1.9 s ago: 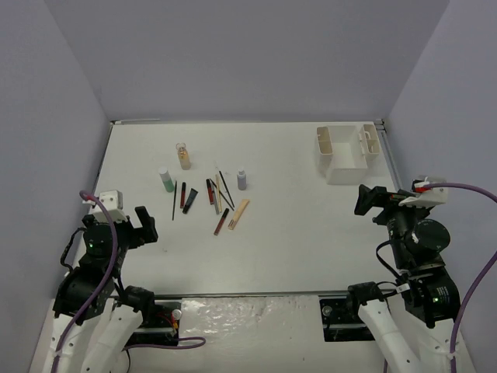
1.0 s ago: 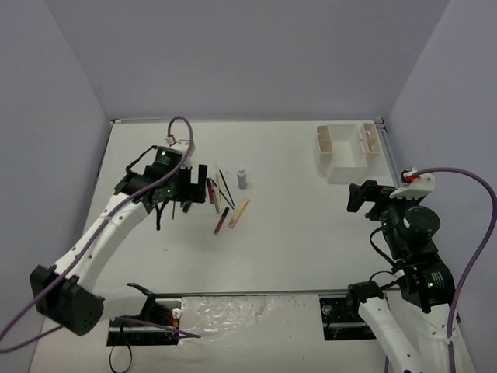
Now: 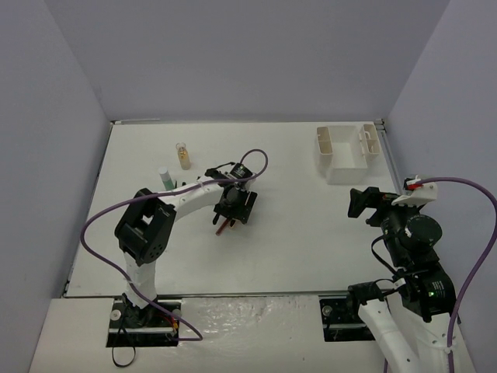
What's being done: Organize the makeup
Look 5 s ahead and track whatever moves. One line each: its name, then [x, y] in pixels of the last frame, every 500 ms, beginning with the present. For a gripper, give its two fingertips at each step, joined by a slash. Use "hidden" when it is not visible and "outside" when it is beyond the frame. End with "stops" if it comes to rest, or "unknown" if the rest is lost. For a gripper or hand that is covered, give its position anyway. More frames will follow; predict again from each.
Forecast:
beige makeup tube: [239, 214] [239, 214] [240, 215] [240, 215] [245, 213] [267, 199] [285, 186] hidden hidden [297, 178] [360, 129]
robot's left gripper: [229, 217]/[244, 223] [231, 219]/[246, 225] [230, 209]/[248, 216] [233, 217]/[250, 223] [237, 222]/[245, 225] [251, 218]/[255, 220] [276, 200]/[280, 203] [279, 197]/[283, 200] [281, 195]/[285, 198] [265, 189]/[288, 205] [185, 180]/[216, 184]
robot's right gripper: [352, 189]/[387, 192] [352, 189]/[387, 192] [351, 189]/[386, 192] [350, 190]/[385, 192] [348, 190]/[383, 192] [335, 187]/[366, 190] [306, 179]/[328, 183] [286, 175]/[304, 177] [286, 179]/[291, 179] [297, 171]/[300, 171] [361, 120]/[365, 121]

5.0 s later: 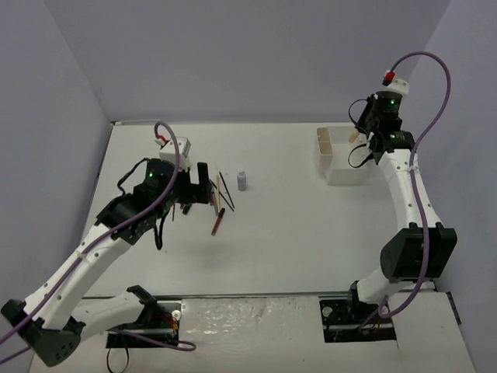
beige makeup tube: [360, 129] hidden hidden hidden hidden [372, 130] stops
robot's left gripper: [180, 181]/[212, 185] [166, 206]/[196, 209] [166, 205]/[196, 209] [165, 206]/[195, 209] [166, 207]/[196, 210] [167, 209]/[197, 211] [174, 196]/[202, 201] [181, 202]/[200, 205] [188, 203]/[201, 205] [190, 206]/[200, 207] [198, 202]/[201, 202]
robot's right gripper: [364, 119]/[368, 120] [386, 108]/[390, 110] [376, 115]/[380, 116] [372, 117]/[376, 118] [366, 123]/[375, 125] [362, 115]/[386, 121] [351, 133]/[378, 142] [336, 158]/[363, 163] [332, 162]/[358, 166] [331, 163]/[357, 166] [327, 165]/[351, 167]

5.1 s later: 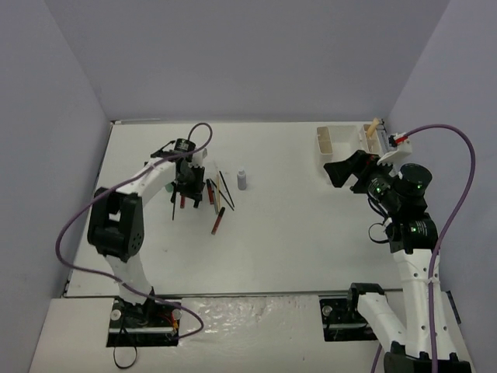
black makeup tube: [198, 195] [257, 169] [266, 171] [269, 172] [270, 172] [275, 172] [301, 168] hidden hidden hidden hidden
robot's left gripper: [199, 199]/[202, 199] [253, 177]/[257, 179] [266, 182]/[269, 184] [266, 181]/[270, 183] [267, 183]/[271, 186] [271, 187]/[274, 190] [247, 178]/[267, 191] [170, 184]/[201, 191] [156, 200]/[187, 205] [152, 199]/[183, 203] [152, 199]/[184, 203]
robot's right gripper: [325, 165]/[350, 167] [283, 174]/[303, 170] [260, 179]/[276, 174] [262, 178]/[276, 173] [268, 168]/[283, 162] [266, 170]/[270, 168] [289, 158]/[292, 157] [362, 118]/[365, 119] [385, 106]/[388, 107] [375, 114]/[378, 115] [367, 116]/[383, 120]

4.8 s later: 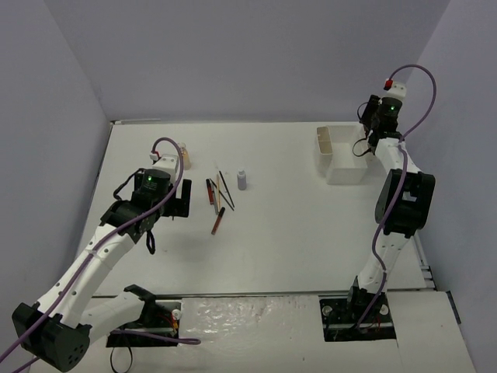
red lip gloss with black cap: [218, 221] [218, 221] [218, 221] [218, 221] [222, 221] hidden [267, 181] [269, 179] [272, 175] hidden hidden
robot's left gripper: [152, 199]/[184, 203] [158, 201]/[188, 206] [186, 212]/[211, 215] [207, 225]/[226, 228] [220, 230]/[224, 231] [230, 238]/[233, 239] [259, 197]/[261, 198] [267, 189]/[269, 190] [266, 187]/[270, 190] [216, 180]/[243, 184] [160, 197]/[190, 197]
robot's right gripper: [369, 114]/[381, 118] [373, 101]/[400, 110] [358, 141]/[385, 152] [346, 164]/[372, 173] [345, 167]/[370, 176] [331, 172]/[355, 177] [289, 171]/[309, 168] [263, 174]/[279, 170] [267, 170]/[270, 170] [299, 140]/[303, 140] [327, 114]/[330, 114]

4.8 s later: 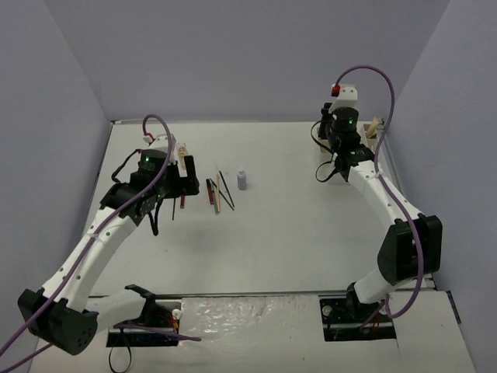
robot's left gripper: [169, 186]/[199, 184] [155, 205]/[185, 205] [153, 206]/[184, 205] [152, 206]/[183, 205] [153, 206]/[183, 205] [163, 207]/[191, 206] [174, 199]/[193, 197] [179, 204]/[193, 203] [182, 204]/[191, 203] [192, 211]/[195, 211] [220, 192]/[223, 193]
robot's right gripper: [324, 120]/[328, 120] [327, 116]/[331, 115] [322, 119]/[325, 119] [323, 124]/[327, 124] [319, 125]/[331, 125] [328, 107]/[359, 109] [333, 151]/[364, 152] [329, 162]/[360, 159] [327, 164]/[358, 160] [326, 165]/[357, 161] [292, 173]/[315, 166]

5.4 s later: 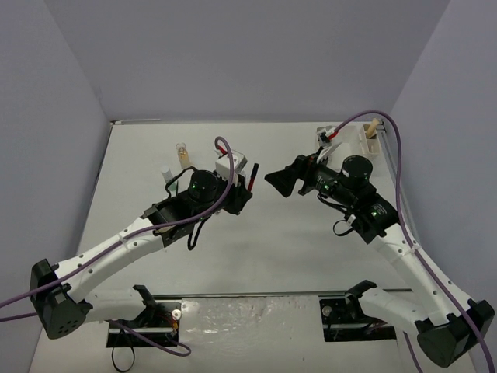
red lip gloss with black cap: [252, 178] [261, 177] [263, 174] hidden hidden hidden hidden [325, 142] stops
robot's left gripper: [247, 191]/[250, 192] [257, 190]/[260, 192] [255, 185]/[264, 190] [203, 172]/[233, 177] [164, 193]/[194, 193] [158, 196]/[187, 194] [158, 196]/[187, 194] [169, 203]/[197, 199] [190, 202]/[208, 197] [200, 196]/[210, 192] [203, 200]/[210, 198]
robot's right gripper: [266, 175]/[284, 167] [257, 174]/[268, 169] [261, 169]/[264, 168] [306, 133]/[310, 133] [322, 118]/[326, 118] [326, 121]/[329, 121] [318, 123]/[332, 124] [336, 111]/[369, 113] [341, 158]/[373, 161] [334, 168]/[366, 169] [330, 171]/[363, 170]

